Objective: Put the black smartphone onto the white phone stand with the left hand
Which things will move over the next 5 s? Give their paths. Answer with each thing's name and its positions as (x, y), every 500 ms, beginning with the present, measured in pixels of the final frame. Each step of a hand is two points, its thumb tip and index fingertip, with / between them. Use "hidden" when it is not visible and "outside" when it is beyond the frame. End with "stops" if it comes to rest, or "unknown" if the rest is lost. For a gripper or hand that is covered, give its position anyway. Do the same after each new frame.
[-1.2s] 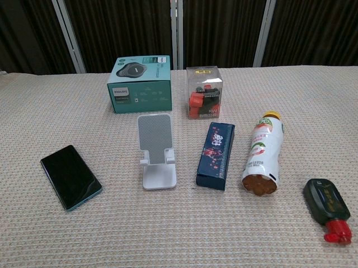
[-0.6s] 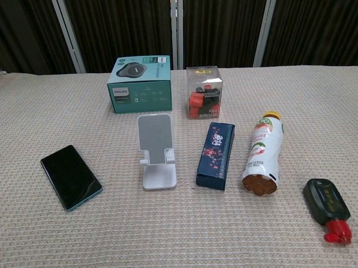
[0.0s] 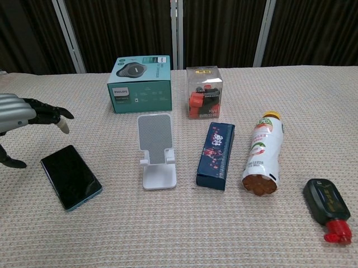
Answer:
black smartphone: (70, 177) (70, 177) (70, 177) (70, 167) (78, 123) (126, 90) (143, 106) (148, 112) (152, 116) (154, 119) (152, 120)
left robot hand: (25, 166)/(68, 132) (51, 183)/(91, 155) (54, 192)/(96, 166) (57, 184)/(92, 159) (64, 143)/(101, 119) (105, 105)/(153, 99) (123, 121)/(170, 123) (128, 128)/(175, 130) (132, 132)/(179, 134) (131, 133)/(189, 134) (124, 103)/(198, 97)

